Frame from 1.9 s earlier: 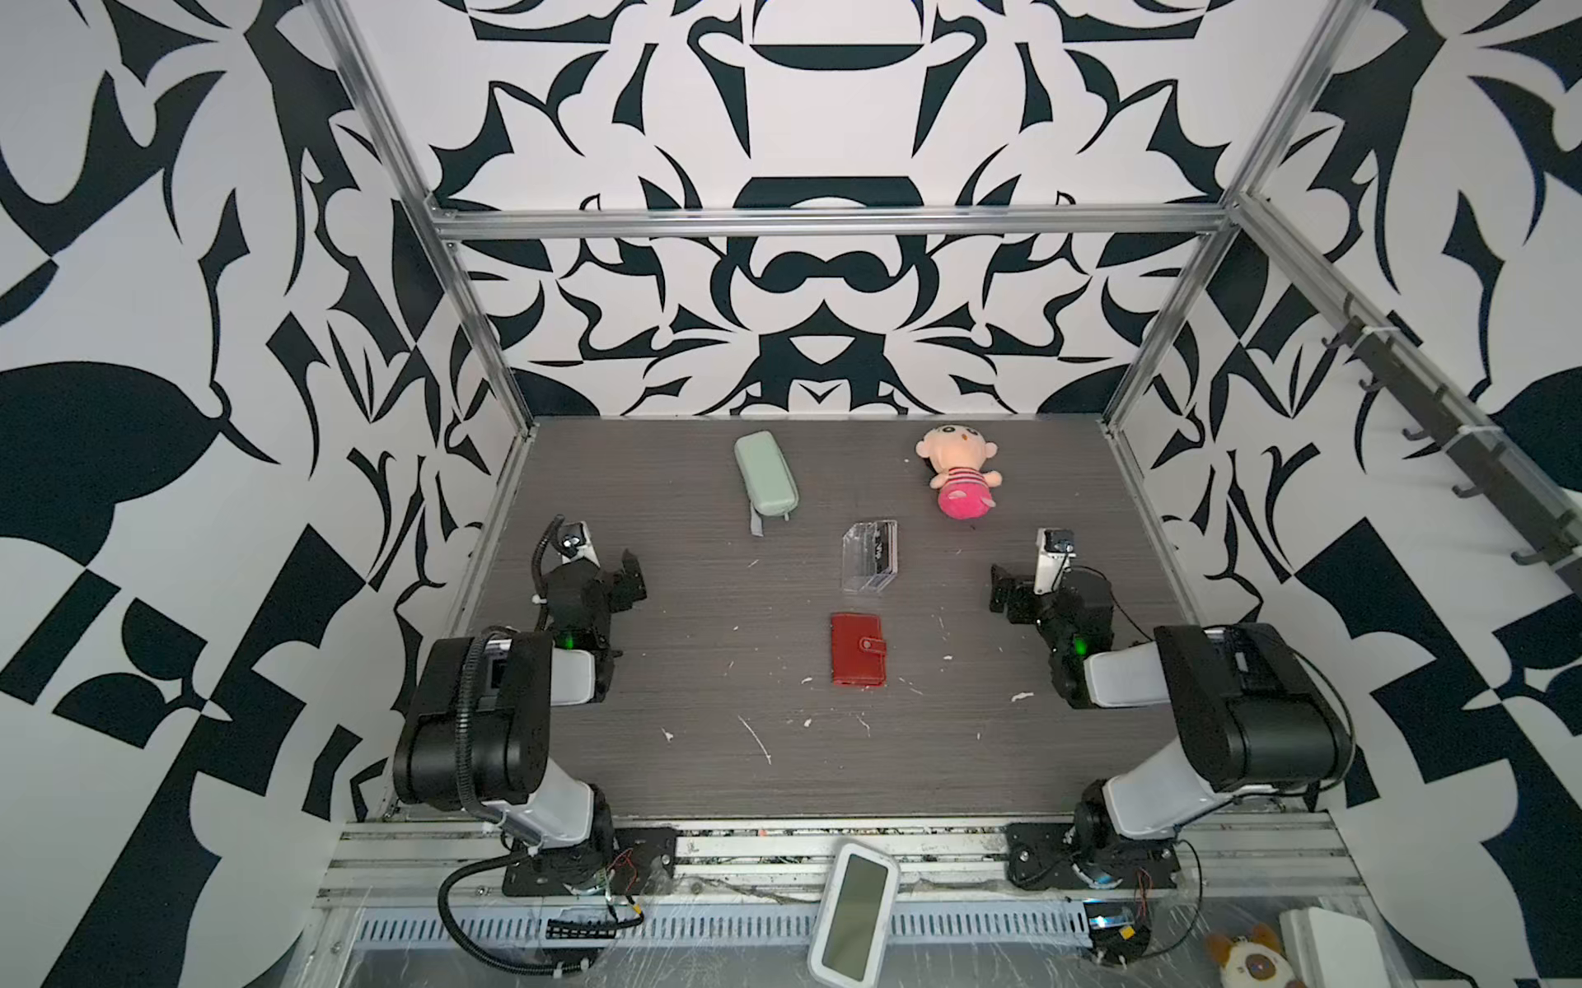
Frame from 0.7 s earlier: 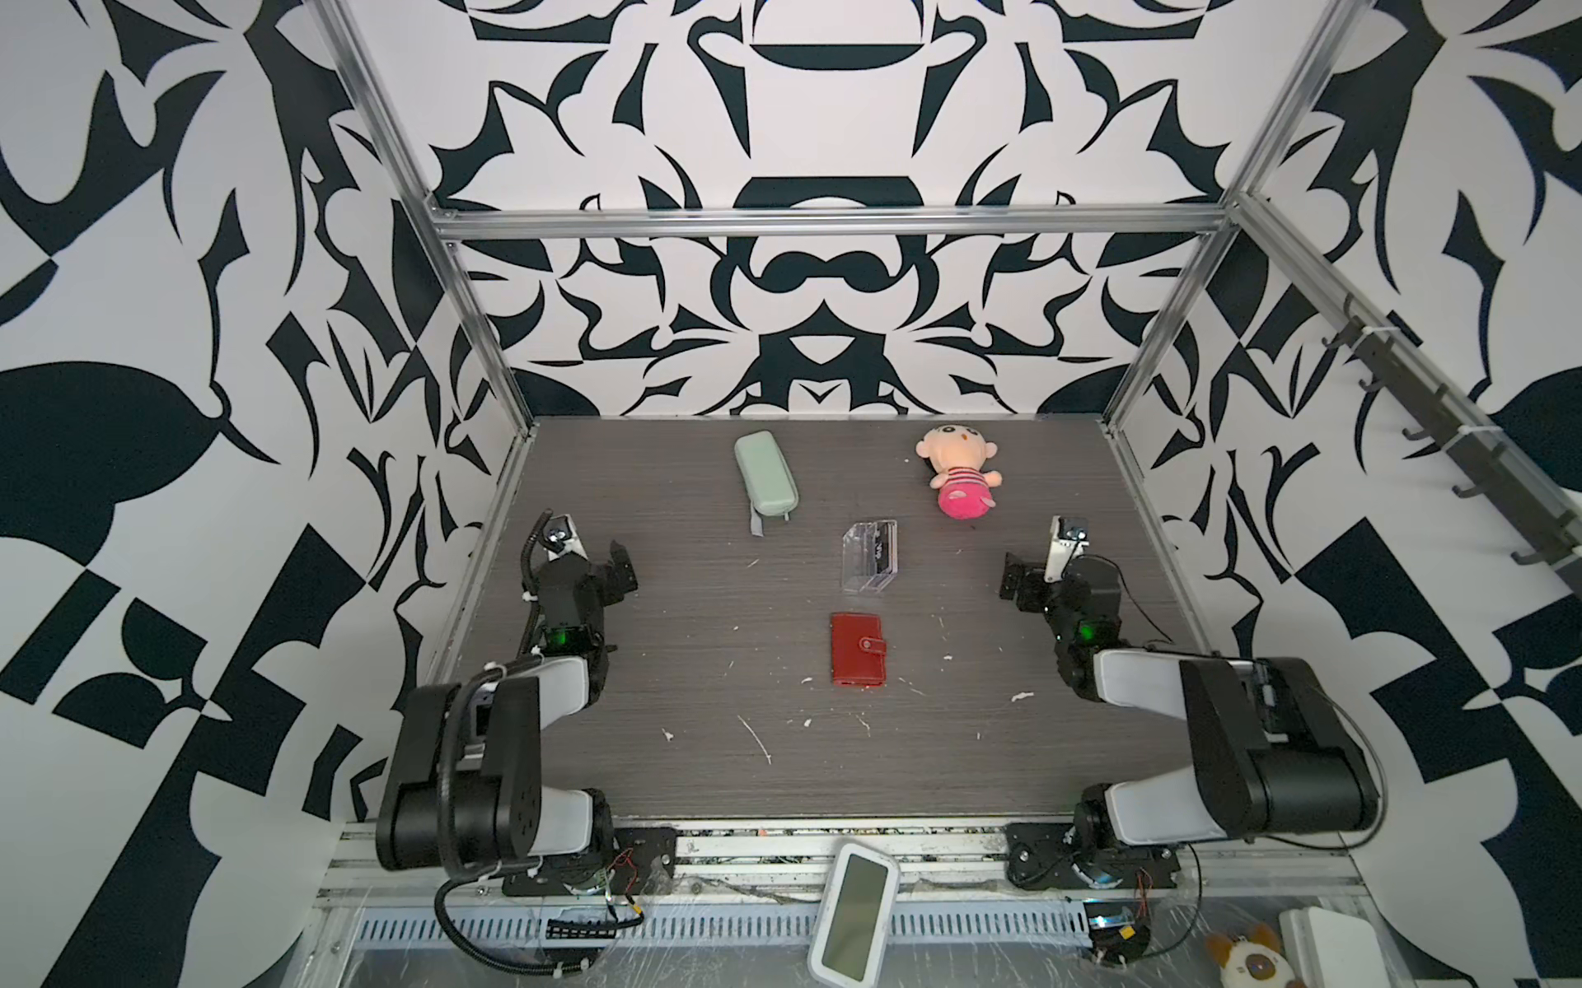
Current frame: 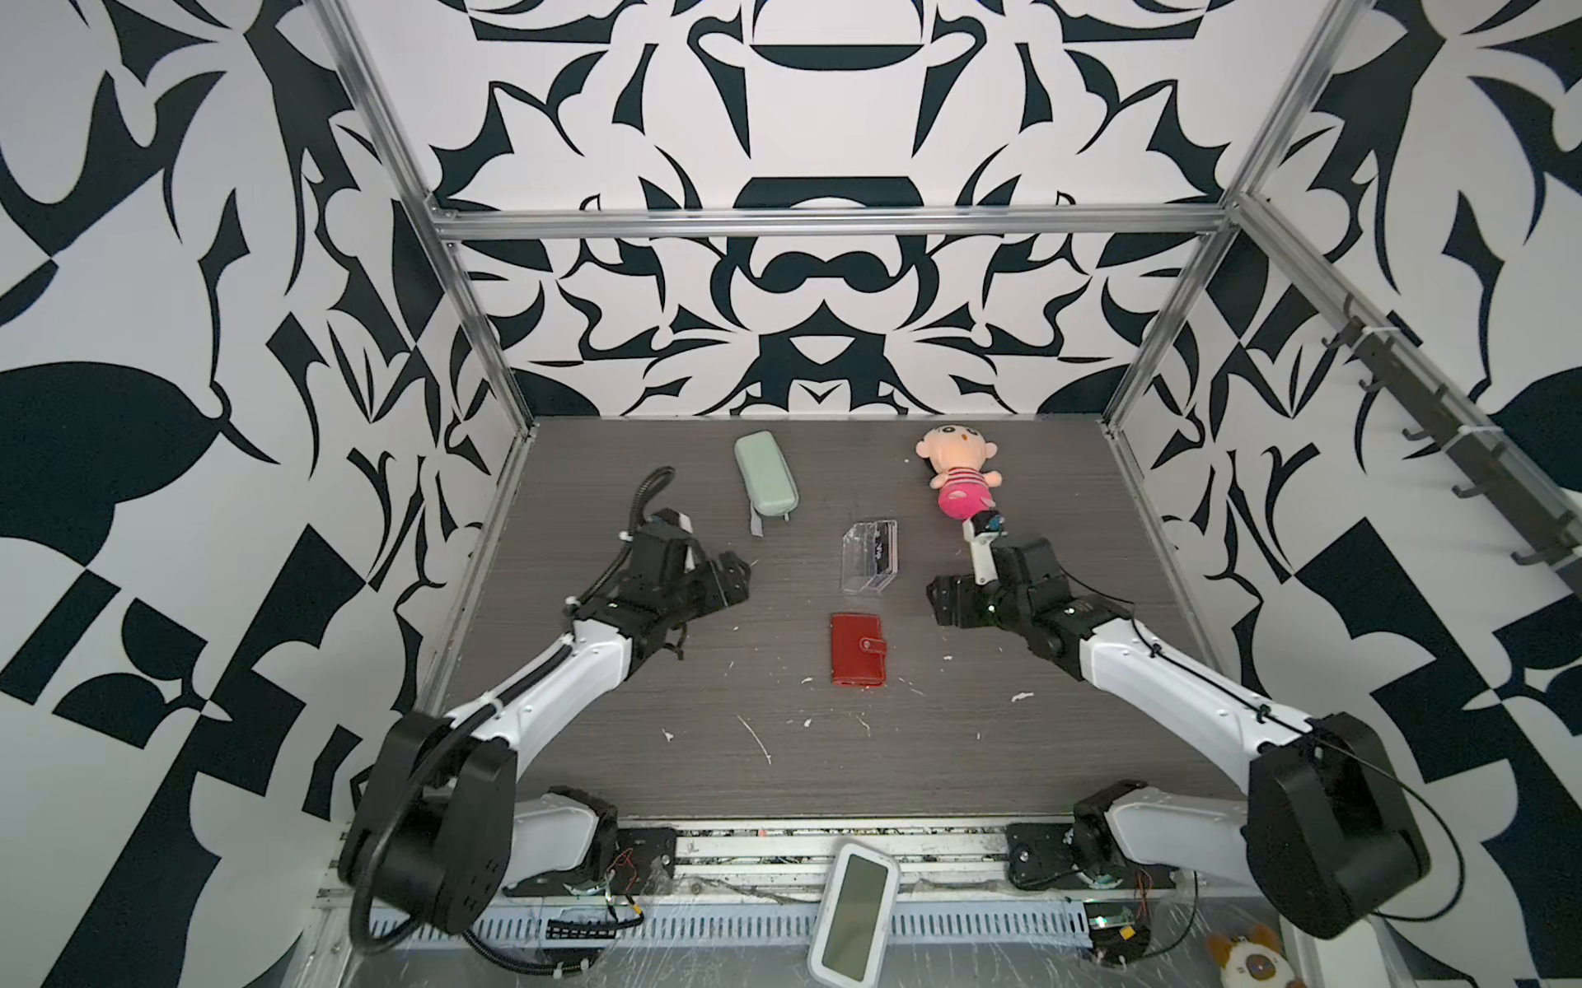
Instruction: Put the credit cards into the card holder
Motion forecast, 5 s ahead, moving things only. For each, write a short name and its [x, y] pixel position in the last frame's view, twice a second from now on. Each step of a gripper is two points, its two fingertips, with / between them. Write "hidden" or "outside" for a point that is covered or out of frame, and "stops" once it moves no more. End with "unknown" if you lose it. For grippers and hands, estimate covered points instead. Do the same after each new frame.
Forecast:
robot's left gripper: [700, 586]/[748, 567] [805, 624]/[839, 614] [833, 639]/[855, 631] [843, 641]/[846, 640] [843, 641]/[846, 640] [839, 640]/[843, 639] [833, 643]/[860, 636] [834, 641]/[869, 634] [831, 639]/[870, 633] [829, 638]/[867, 633] [818, 631]/[852, 627]
robot's right gripper: [930, 588]/[979, 585] [878, 635]/[899, 629] [858, 643]/[879, 638] [857, 647]/[877, 641] [868, 646]/[872, 644] [892, 632]/[892, 632] [879, 635]/[879, 635] [874, 624]/[874, 624] stops

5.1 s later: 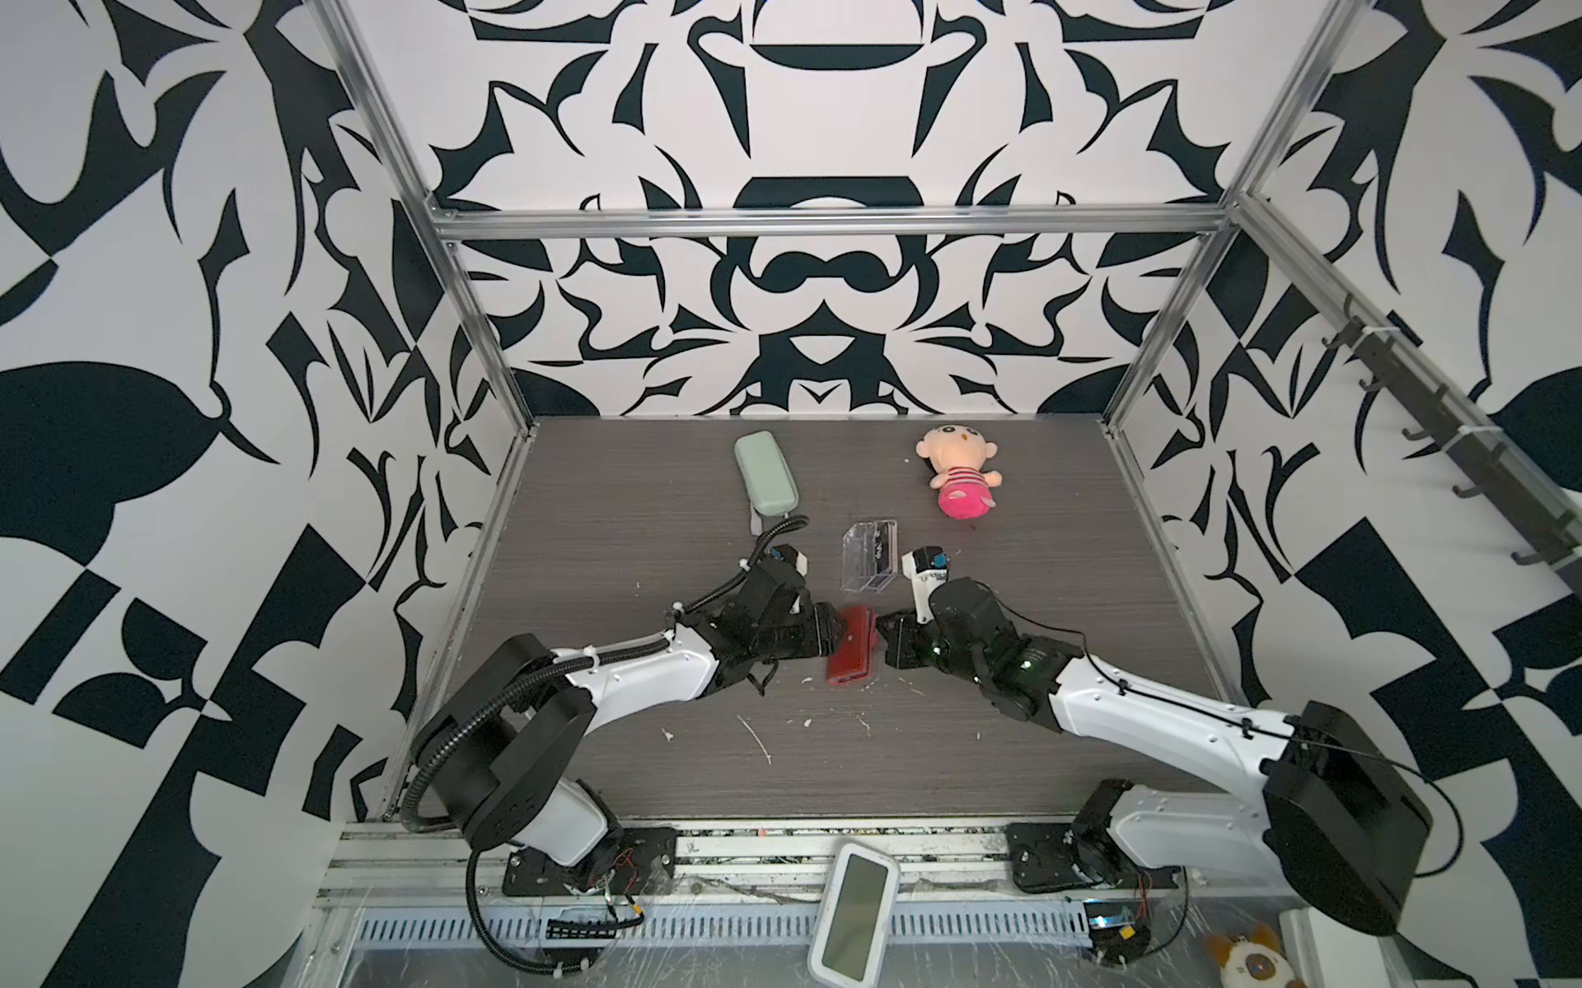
red card holder wallet: [850, 645] [849, 645] [845, 645] [841, 646] [829, 650] stops
robot's left gripper: [814, 629]/[848, 625] [813, 634]/[849, 630] [827, 631]/[862, 628] [811, 636]/[839, 632] [776, 638]/[802, 633] [761, 648]/[783, 643] [750, 642]/[780, 638] [790, 626]/[820, 626] [816, 641]/[840, 639] [827, 642]/[846, 639] [835, 642]/[849, 640]
robot's right gripper: [879, 622]/[879, 622] [876, 623]/[876, 623] [867, 616]/[867, 616] [868, 615]/[868, 615] [872, 619]/[872, 619] [870, 630]/[870, 630] [866, 634]/[866, 634] [862, 633]/[862, 633] [858, 638]/[858, 638] stops

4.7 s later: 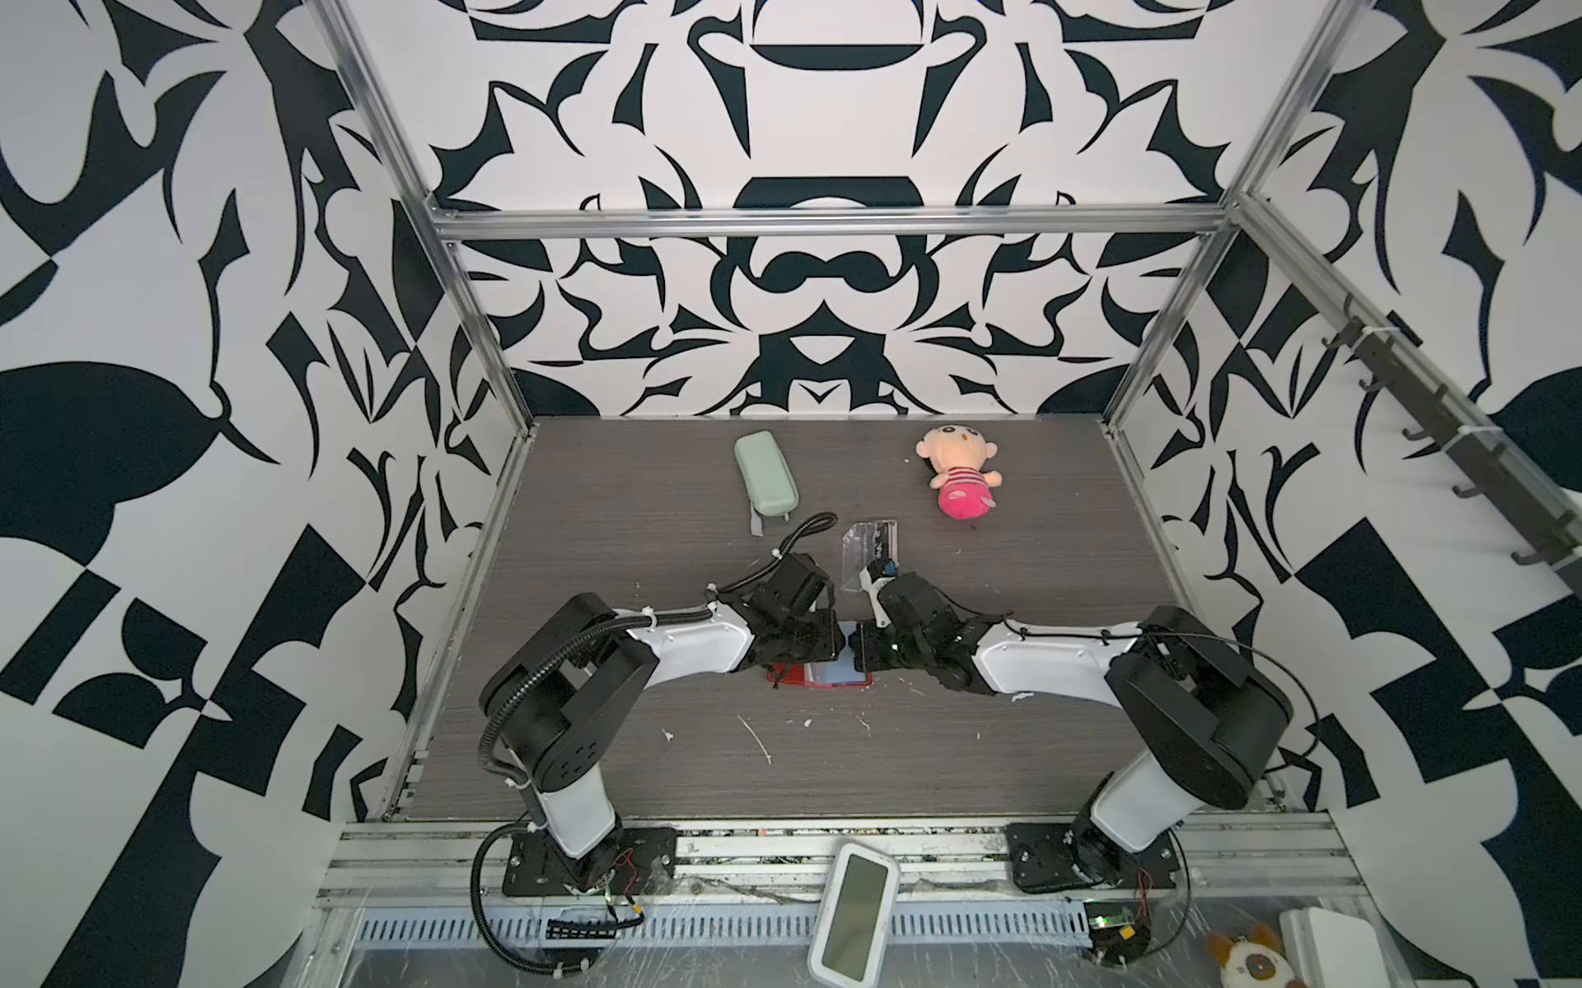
robot's left gripper: [828, 643]/[848, 640] [841, 642]/[841, 642] [828, 637]/[828, 637] [823, 638]/[823, 638] [826, 635]/[826, 635] [797, 623]/[821, 620] [788, 628]/[801, 626] [786, 646]/[796, 645] [778, 648]/[788, 647] [781, 611]/[804, 611] [808, 551]/[836, 548]
robot's right gripper: [851, 641]/[851, 641] [851, 640]/[851, 640] [880, 630]/[890, 629] [864, 649]/[867, 648] [839, 653]/[843, 652] [818, 652]/[827, 650] [799, 656]/[810, 654] [804, 657]/[815, 655] [811, 653]/[827, 650] [824, 612]/[845, 608] [866, 538]/[889, 538]

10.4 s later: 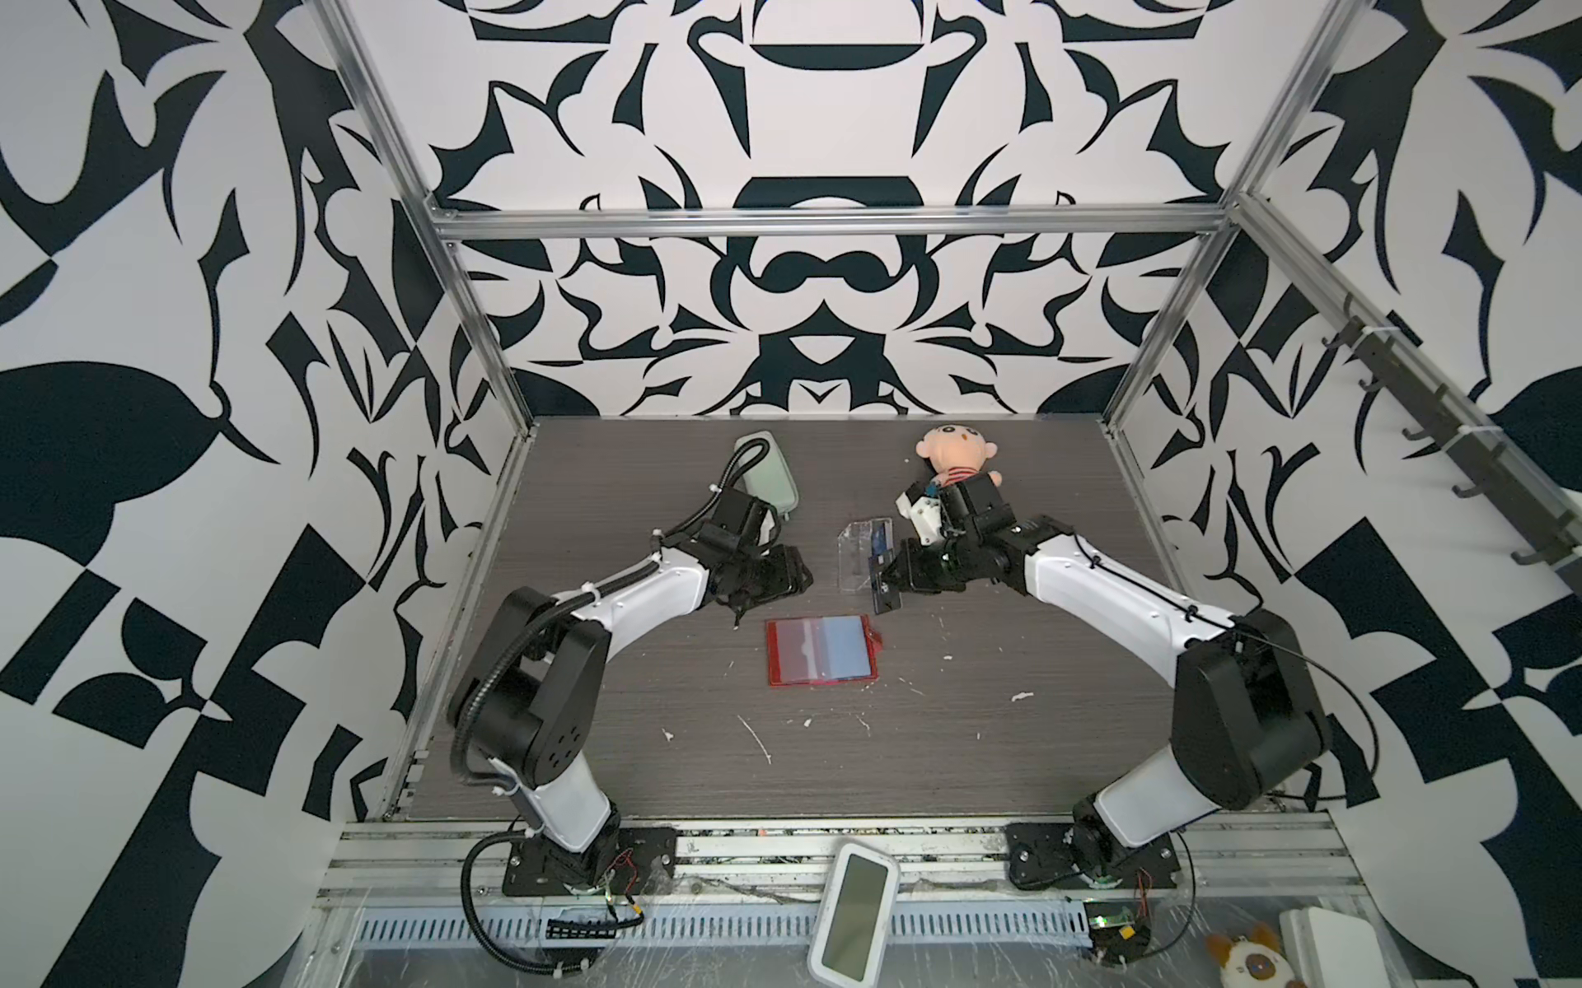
black credit card: [882, 585] [858, 623] [841, 637] [836, 642] [832, 645] [827, 648] stops
robot's left gripper: [781, 586]/[812, 576] [755, 641]/[783, 630] [763, 643]/[783, 635] [772, 645]/[781, 640] [776, 641]/[777, 641] [768, 648]/[768, 648] stops
robot's right gripper: [883, 578]/[883, 578] [855, 619]/[855, 619] [843, 631]/[843, 631] [836, 635]/[836, 635] [830, 636]/[830, 636] [827, 641]/[827, 641] stops

